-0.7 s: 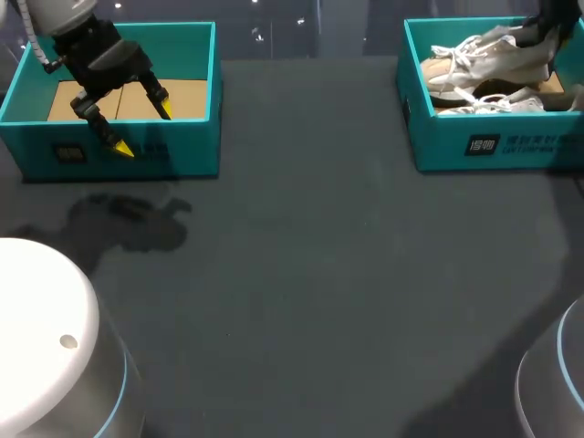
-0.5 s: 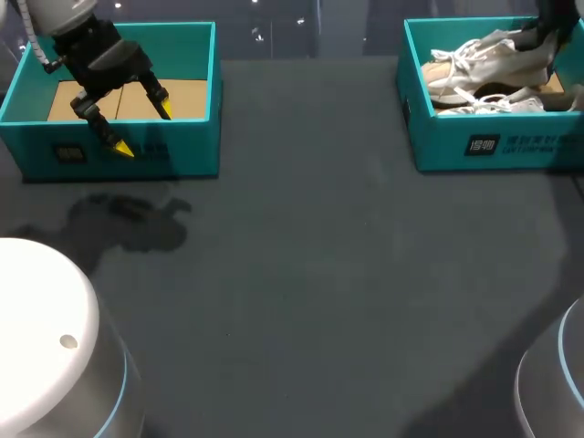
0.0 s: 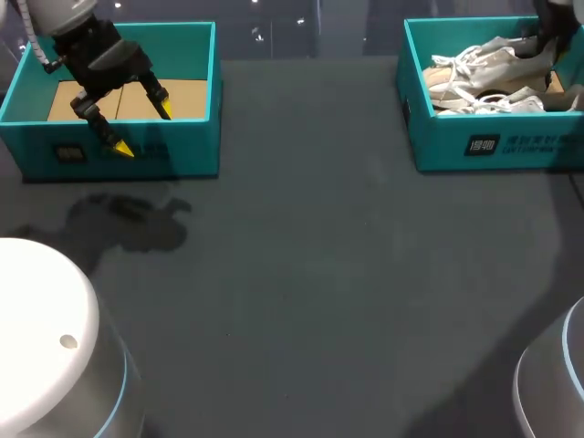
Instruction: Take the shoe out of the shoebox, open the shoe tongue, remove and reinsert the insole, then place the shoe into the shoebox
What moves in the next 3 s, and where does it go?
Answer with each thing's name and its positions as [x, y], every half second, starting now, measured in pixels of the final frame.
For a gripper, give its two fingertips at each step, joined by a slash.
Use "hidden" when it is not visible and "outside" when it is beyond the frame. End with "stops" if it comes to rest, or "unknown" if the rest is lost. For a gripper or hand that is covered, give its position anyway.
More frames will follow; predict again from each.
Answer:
robot's left gripper: [165, 122]/[132, 155] [165, 122]/[132, 155] [165, 122]/[132, 155] [165, 122]/[132, 155] [165, 122]/[132, 155] [164, 120]/[132, 154] [126, 92]/[114, 127]
robot's right gripper: [546, 63]/[554, 61] [545, 68]/[553, 66] [543, 72]/[552, 70] [534, 74]/[553, 71] [525, 60]/[564, 55] [524, 41]/[563, 34] [524, 36]/[564, 29]

